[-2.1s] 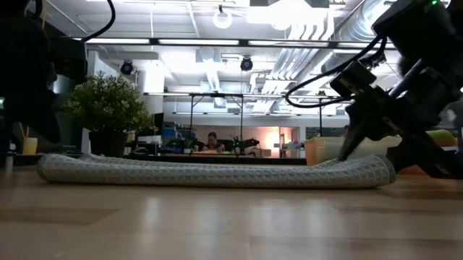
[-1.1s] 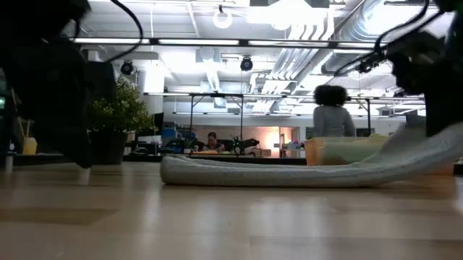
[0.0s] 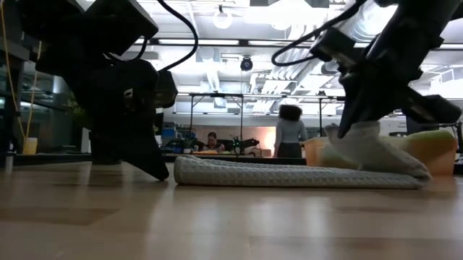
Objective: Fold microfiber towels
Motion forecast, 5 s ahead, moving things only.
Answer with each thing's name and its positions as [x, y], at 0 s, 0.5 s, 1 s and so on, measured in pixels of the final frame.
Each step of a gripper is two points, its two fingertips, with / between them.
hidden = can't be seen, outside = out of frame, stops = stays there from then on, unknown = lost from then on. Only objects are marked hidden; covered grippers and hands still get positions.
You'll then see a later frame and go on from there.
gray waffle-weave towel: [313, 166] [312, 167] [311, 168] [310, 169] [310, 169] [328, 168] [350, 167] [365, 161] [363, 156] [355, 154] [353, 154]
robot's left gripper: [163, 180]/[163, 180] [164, 179]/[164, 179] [166, 178]/[166, 178] [166, 178]/[166, 178] [167, 177]/[167, 177] [167, 177]/[167, 177] [168, 176]/[168, 176] [183, 164]/[183, 164] [190, 160]/[190, 160] [278, 78]/[278, 78] [384, 128]/[384, 128]
robot's right gripper: [342, 138]/[342, 138] [333, 142]/[334, 143] [317, 140]/[335, 152] [392, 126]/[417, 137] [387, 163]/[415, 184] [365, 169]/[392, 191] [412, 175]/[414, 177] [422, 121]/[422, 121] [392, 123]/[392, 123] [380, 118]/[380, 118] [383, 119]/[383, 119]

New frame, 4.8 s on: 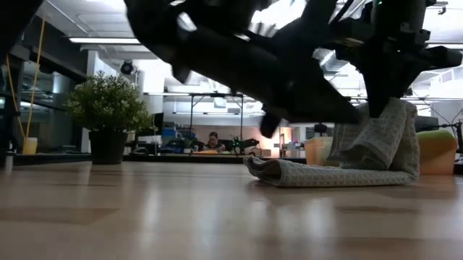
gray waffle-weave towel: [352, 154] [355, 155] [354, 154] [351, 153] [349, 153] [348, 152] [342, 151] [335, 151] [329, 150] [319, 151] [311, 153]
robot's left gripper: [357, 114]/[357, 114] [365, 131]/[365, 131] [292, 123]/[292, 123] [323, 108]/[323, 108] [351, 117]/[351, 117] [357, 142]/[357, 142] [359, 147]/[359, 147] [340, 166]/[340, 166] [291, 139]/[291, 139] [246, 95]/[246, 95] [204, 114]/[204, 114]
robot's right gripper: [377, 118]/[377, 118] [388, 119]/[388, 119] [383, 118]/[383, 118] [373, 117]/[373, 117] [369, 116]/[369, 116] [365, 115]/[365, 115] [351, 112]/[351, 112] [354, 113]/[354, 113] [355, 114]/[355, 114] [342, 114]/[342, 114] [336, 118]/[336, 118]

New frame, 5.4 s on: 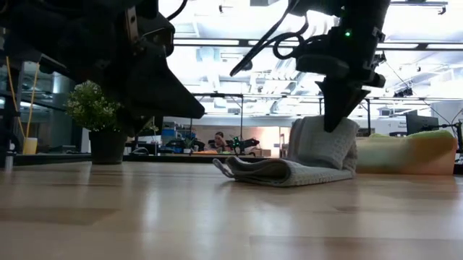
gray waffle-weave towel: [305, 155] [293, 152] [272, 147] [267, 155] [266, 157] [266, 157] [261, 157] [236, 160] [219, 160] [222, 161] [228, 164]
robot's left gripper: [203, 114]/[203, 114] [203, 114]/[203, 114] [203, 115]/[203, 115] [202, 118]/[202, 118] [197, 78]/[197, 78] [202, 109]/[202, 109] [289, 172]/[289, 172] [169, 182]/[169, 182] [175, 135]/[175, 135] [175, 156]/[175, 156] [164, 179]/[164, 179]
robot's right gripper: [330, 131]/[330, 131] [314, 126]/[314, 126] [295, 115]/[296, 115] [279, 84]/[284, 91] [361, 105]/[360, 117] [321, 95]/[332, 123] [307, 78]/[318, 106] [311, 81]/[324, 110] [272, 78]/[283, 100] [218, 134]/[219, 134] [298, 151]/[298, 151]

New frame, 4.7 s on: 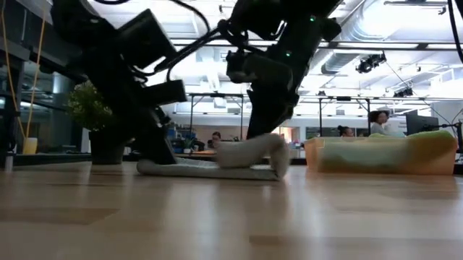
gray waffle-weave towel: [224, 161] [230, 165] [231, 166] [231, 166] [231, 166] [232, 166] [232, 167] [233, 157] [226, 146] [214, 137] [209, 136]
robot's left gripper: [174, 170]/[174, 170] [160, 176]/[160, 176] [161, 174]/[161, 174] [162, 174]/[162, 174] [163, 172]/[163, 172] [165, 172]/[165, 172] [165, 171]/[165, 171] [164, 165]/[164, 165] [138, 125]/[138, 125] [127, 158]/[127, 158] [144, 175]/[144, 175]
robot's right gripper: [246, 147]/[247, 147] [328, 138]/[328, 138] [317, 105]/[317, 105] [277, 100]/[282, 112] [258, 142]/[271, 152] [248, 155]/[268, 165] [257, 161]/[262, 164] [251, 131]/[251, 131] [230, 105]/[230, 105] [210, 78]/[210, 78] [200, 71]/[200, 71]

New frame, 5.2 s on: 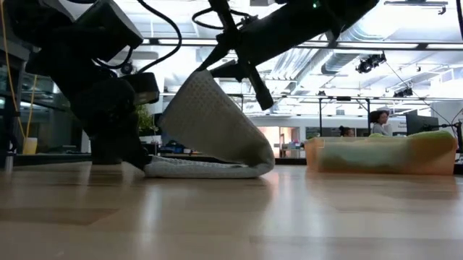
gray waffle-weave towel: [208, 137] [205, 139] [198, 143] [193, 149] [198, 163] [198, 163] [198, 163] [198, 163] [199, 163] [196, 162] [189, 162]
robot's left gripper: [150, 171]/[150, 171] [153, 168]/[153, 168] [154, 163]/[154, 163] [145, 168]/[145, 168] [125, 133]/[125, 133] [136, 112]/[137, 111] [116, 138]/[132, 121] [128, 173]/[153, 152] [139, 168]/[156, 153] [166, 137]/[167, 136] [164, 136]/[165, 135]
robot's right gripper: [193, 76]/[193, 76] [194, 79]/[194, 79] [166, 98]/[166, 98] [144, 91]/[147, 97] [194, 80]/[208, 93] [284, 102]/[288, 106] [336, 112]/[345, 125] [332, 105]/[341, 119] [328, 102]/[336, 116] [325, 100]/[334, 115] [323, 100]/[333, 114]

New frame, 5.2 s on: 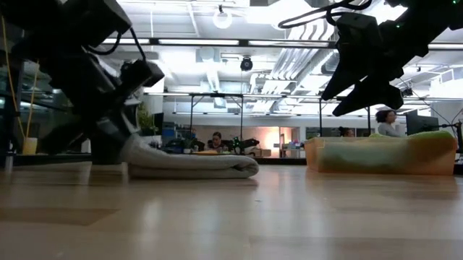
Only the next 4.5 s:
robot's left gripper: [145, 154]/[148, 153] [136, 162]/[146, 155] [140, 146]/[155, 132] [142, 135]/[157, 119] [138, 154]/[153, 141] [167, 135]/[168, 134] [171, 134]/[171, 134] [174, 126]/[174, 126] [161, 135]/[162, 135] [153, 147]/[161, 141]

